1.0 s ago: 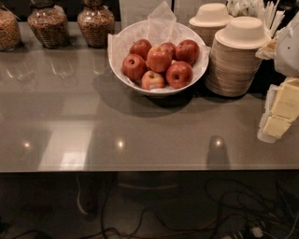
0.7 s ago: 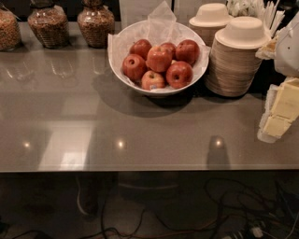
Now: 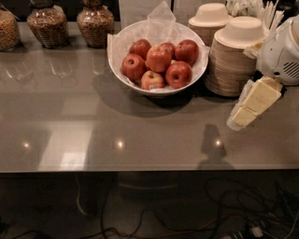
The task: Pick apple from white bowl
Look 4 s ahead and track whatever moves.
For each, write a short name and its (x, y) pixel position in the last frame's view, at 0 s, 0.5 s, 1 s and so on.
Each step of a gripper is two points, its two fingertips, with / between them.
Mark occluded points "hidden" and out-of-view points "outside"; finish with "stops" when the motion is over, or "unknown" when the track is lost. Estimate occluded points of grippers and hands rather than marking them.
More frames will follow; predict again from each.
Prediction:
robot gripper: (233, 127)/(245, 52) (202, 106)/(228, 42) (182, 88)/(209, 34) (166, 75)/(190, 31) (155, 67)/(173, 33) (150, 70)/(169, 36) (149, 73)/(168, 41) (151, 73)/(167, 44) (153, 70)/(166, 46)

